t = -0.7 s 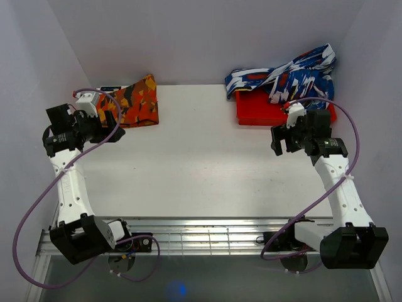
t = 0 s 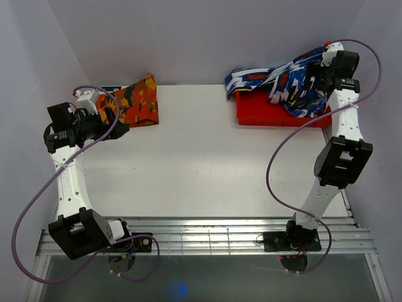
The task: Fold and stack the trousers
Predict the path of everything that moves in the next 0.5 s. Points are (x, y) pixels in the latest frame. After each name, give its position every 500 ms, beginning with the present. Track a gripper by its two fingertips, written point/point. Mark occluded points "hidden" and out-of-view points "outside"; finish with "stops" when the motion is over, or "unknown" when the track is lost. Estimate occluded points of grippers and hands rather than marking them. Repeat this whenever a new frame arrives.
robot's right gripper: (305, 83)/(326, 82) (299, 85)/(316, 89)

